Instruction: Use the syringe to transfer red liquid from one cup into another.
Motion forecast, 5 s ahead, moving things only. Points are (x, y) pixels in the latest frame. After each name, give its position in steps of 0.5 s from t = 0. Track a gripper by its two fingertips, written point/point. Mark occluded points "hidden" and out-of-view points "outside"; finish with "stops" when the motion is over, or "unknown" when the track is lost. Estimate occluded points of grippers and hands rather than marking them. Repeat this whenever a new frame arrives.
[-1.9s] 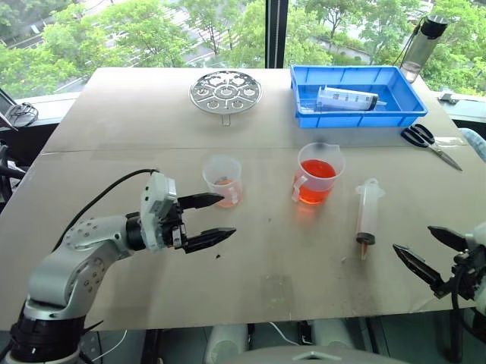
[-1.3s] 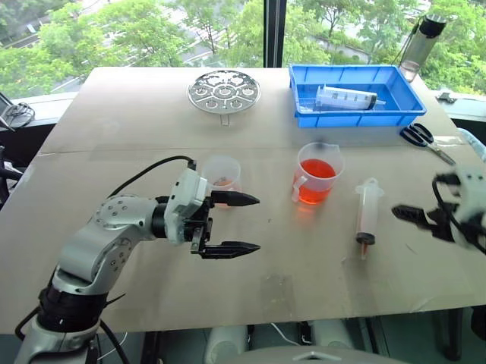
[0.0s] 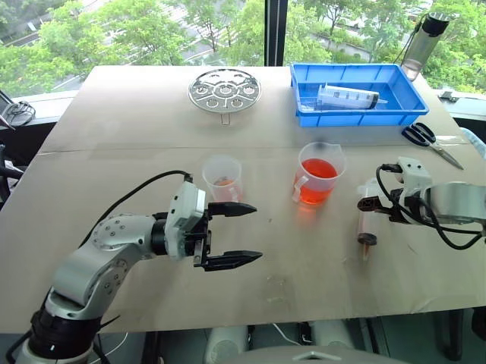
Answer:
large clear syringe with ring plunger: (369, 215) (382, 179) (397, 133) (412, 87) (401, 48) (369, 68) (347, 100) (329, 125) (327, 122) stops
left gripper: (257, 210)/(263, 255) (256, 206)/(263, 249) (256, 201)/(263, 243) (255, 196)/(264, 237) (249, 173)/(263, 206) (256, 142)/(275, 170) (270, 102)/(297, 124) (286, 69)/(319, 87) (298, 74)/(330, 91) (315, 77)/(331, 84) (325, 74)/(333, 78)
right gripper: (358, 206)/(366, 200) (367, 171)/(383, 165) (379, 129)/(405, 121) (391, 86)/(427, 77) (387, 32)/(431, 32) (353, 59)/(391, 59) (331, 94)/(364, 93) (315, 122)/(342, 119) (313, 120)/(340, 117) stops

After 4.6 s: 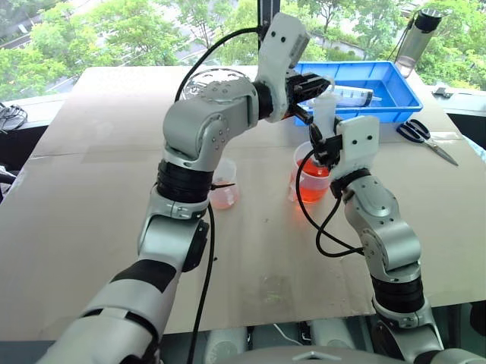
large clear syringe with ring plunger: (323, 121) (327, 121) (327, 124) (327, 126) (326, 132) (325, 133) (323, 131) (320, 124) (318, 120) (319, 121) (325, 116)
left gripper: (318, 77)/(331, 83) (325, 75)/(333, 79) (327, 79)/(334, 85) (327, 82)/(334, 88) (325, 89)/(333, 94) (322, 88)/(329, 93) (319, 78)/(326, 83) (314, 65)/(321, 70) (312, 62)/(319, 68) (309, 63)/(323, 72) (308, 68)/(331, 80)
right gripper: (310, 122)/(337, 118) (313, 121)/(340, 115) (314, 126)/(341, 120) (314, 129)/(342, 123) (314, 133)/(340, 129) (313, 136)/(339, 132) (312, 137)/(338, 133) (308, 132)/(334, 126) (304, 127)/(330, 121) (305, 125)/(332, 120) (311, 119)/(338, 114)

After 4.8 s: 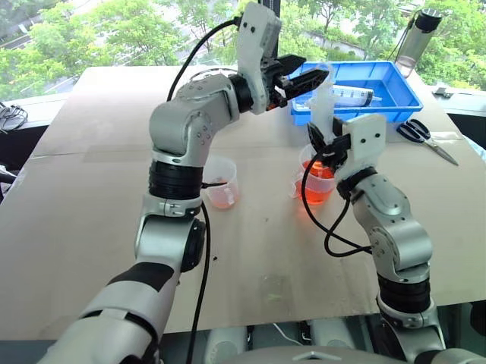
large clear syringe with ring plunger: (322, 120) (330, 110) (329, 105) (331, 97) (343, 81) (336, 71) (329, 61) (240, 77) (209, 109) (209, 126) (209, 129)
left gripper: (306, 59)/(329, 72) (311, 82)/(335, 93) (317, 92)/(339, 103) (308, 85)/(328, 93) (269, 72)/(284, 74) (236, 70)/(247, 72) (204, 69)/(210, 71) (183, 74)/(189, 76) (167, 58)/(175, 60) (161, 53)/(174, 60) (169, 65)/(187, 77)
right gripper: (308, 122)/(335, 117) (315, 116)/(343, 109) (315, 114)/(343, 105) (317, 104)/(346, 96) (327, 83)/(360, 80) (319, 70)/(355, 69) (312, 57)/(351, 58) (222, 78)/(257, 69) (194, 116)/(222, 102) (196, 132)/(220, 118) (197, 135)/(219, 120)

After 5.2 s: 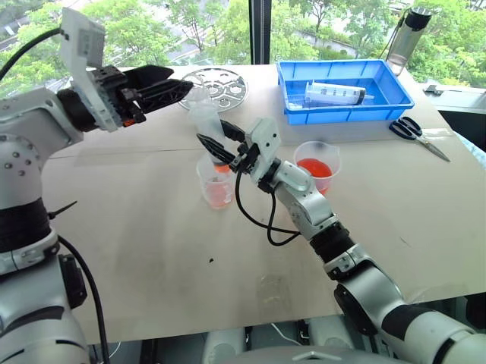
large clear syringe with ring plunger: (210, 129) (207, 124) (204, 126) (200, 120) (197, 115) (197, 111) (196, 111) (197, 111) (179, 109) (143, 119) (154, 179)
left gripper: (174, 71)/(194, 84) (186, 71)/(197, 77) (184, 76)/(194, 83) (174, 76)/(186, 83) (164, 76)/(177, 82) (159, 85)/(177, 92) (175, 92)/(196, 101) (181, 95)/(204, 103) (161, 88)/(181, 93) (125, 93)/(141, 98) (156, 156)/(165, 162)
right gripper: (197, 134)/(219, 119) (194, 130)/(217, 115) (191, 132)/(213, 116) (186, 125)/(209, 108) (182, 117)/(206, 101) (181, 114)/(206, 97) (181, 115)/(205, 96) (170, 124)/(203, 94) (190, 135)/(222, 95) (268, 175)/(286, 127) (293, 214)/(305, 162)

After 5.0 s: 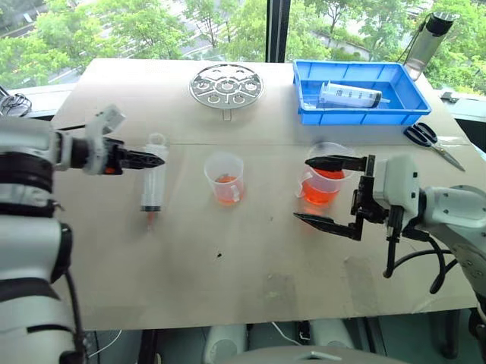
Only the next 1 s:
large clear syringe with ring plunger: (154, 179) (162, 187) (165, 187)
left gripper: (156, 156)/(165, 162) (175, 168)/(184, 174) (158, 98)/(169, 101)
right gripper: (293, 214)/(305, 162) (298, 233)/(310, 182) (320, 225)/(337, 179)

